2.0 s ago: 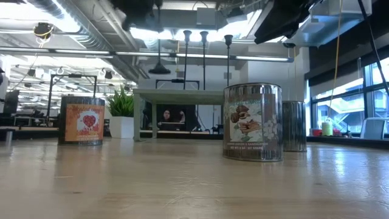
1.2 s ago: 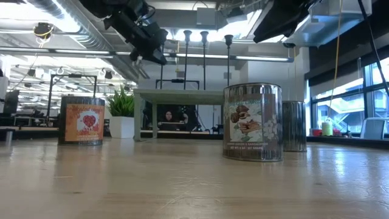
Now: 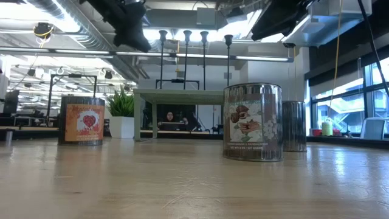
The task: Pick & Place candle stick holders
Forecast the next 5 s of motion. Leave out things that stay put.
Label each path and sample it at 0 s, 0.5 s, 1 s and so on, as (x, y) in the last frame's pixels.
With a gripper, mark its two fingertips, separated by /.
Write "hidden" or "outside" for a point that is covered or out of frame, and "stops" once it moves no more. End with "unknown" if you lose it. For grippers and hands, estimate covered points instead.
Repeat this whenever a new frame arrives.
metal candle tin with orange label: (81, 120) (81, 120) (81, 120) (87, 115) (115, 86) (143, 58) (153, 64) (155, 71) stops
robot's left gripper: (147, 50)/(149, 48) (112, 73)/(111, 70) (89, 100)/(88, 99) (84, 108)/(84, 108) (96, 102)/(96, 102) (141, 39)/(141, 39) (145, 56)/(145, 56) (149, 63)/(149, 63) (150, 62)/(152, 62) (152, 51)/(153, 50) (155, 24)/(155, 22)
robot's right gripper: (252, 34)/(252, 39) (252, 33)/(252, 39) (252, 33)/(252, 38) (251, 31)/(251, 37) (251, 31)/(251, 37) (251, 31)/(251, 37) (251, 31)/(250, 37) (251, 31)/(250, 37) (248, 28)/(248, 34) (247, 27)/(247, 33) (252, 20)/(249, 30)

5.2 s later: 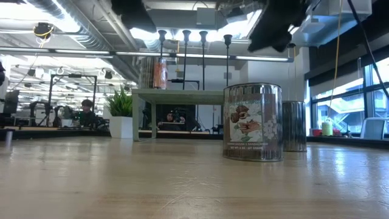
metal candle tin with brown floral label: (253, 122) (252, 122) (247, 122) (246, 113) (224, 76) (201, 58) (197, 67) (194, 72) stops
robot's left gripper: (154, 32)/(154, 30) (149, 48)/(147, 46) (146, 45)/(144, 43) (146, 45)/(144, 43) (147, 46)/(146, 44) (144, 42)/(143, 40) (142, 39)/(141, 37) stops
robot's right gripper: (250, 41)/(248, 51) (253, 97)/(252, 103) (247, 99)/(247, 101) (239, 87)/(239, 88) (220, 54)/(220, 55) (203, 39)/(204, 39) (199, 39)/(199, 40) (197, 60)/(197, 60) stops

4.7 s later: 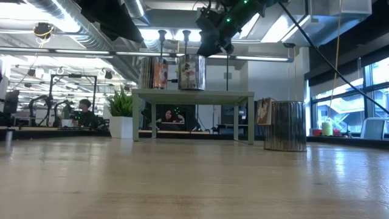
robot's left gripper: (141, 40)/(140, 38) (141, 40)/(140, 38) (143, 41)/(142, 39) (143, 41)/(142, 39) (143, 41)/(142, 39) (143, 41)/(142, 39) (143, 41)/(142, 39) (143, 41)/(142, 39) (143, 41)/(142, 39) (146, 40)/(145, 38) (150, 41)/(150, 39)
robot's right gripper: (196, 59)/(197, 59) (197, 58)/(197, 59) (195, 37)/(195, 38) (190, 62)/(191, 62) (190, 62)/(190, 62) (186, 58)/(187, 59) (180, 41)/(180, 42) (236, 55)/(236, 56) (238, 59)/(238, 60) (237, 59)/(237, 60) (223, 53)/(223, 54)

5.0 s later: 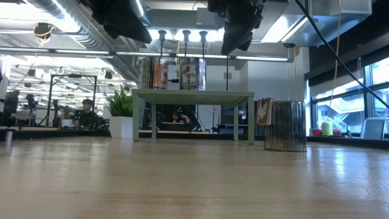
robot's right gripper: (223, 53)/(223, 54) (232, 60)/(232, 61) (229, 58)/(230, 62) (266, 61)/(270, 71) (284, 87)/(288, 90) (294, 107)/(295, 106) (290, 109)/(289, 108) (289, 99)/(288, 100) (283, 77)/(282, 78) (279, 84)/(279, 85) (271, 83)/(271, 84)

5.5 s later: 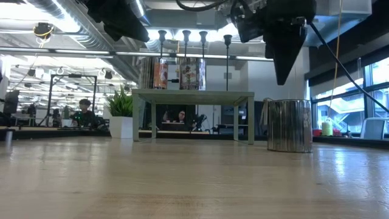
shiny silver candle tin with tag: (289, 126) (289, 126) (289, 126) (285, 126) (283, 115) (285, 108) (261, 73) (240, 68) (233, 73) stops
robot's right gripper: (280, 84)/(279, 85) (280, 90)/(277, 94) (296, 107)/(291, 109) (286, 110)/(285, 110) (283, 93)/(283, 93) (287, 82)/(287, 82) (265, 50)/(264, 50) (241, 48)/(241, 48) (233, 55)/(233, 55) (233, 56)/(233, 56) (231, 60)/(231, 61)

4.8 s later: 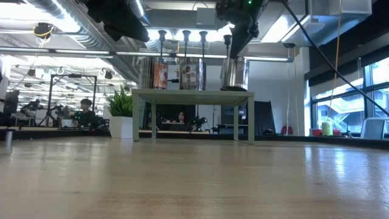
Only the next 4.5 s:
robot's left gripper: (147, 40)/(147, 37) (147, 40)/(147, 37) (147, 40)/(147, 37) (148, 39)/(148, 36) (159, 24)/(159, 21) (156, 8)/(156, 8) outside (103, 14)/(103, 14) (96, 4)/(96, 4) (92, 14)/(92, 14)
robot's right gripper: (232, 57)/(233, 57) (230, 62)/(231, 62) (231, 52)/(232, 52) (243, 19)/(243, 20) (274, 0)/(273, 2) outside outside outside (347, 4)/(342, 7) (331, 30)/(327, 31)

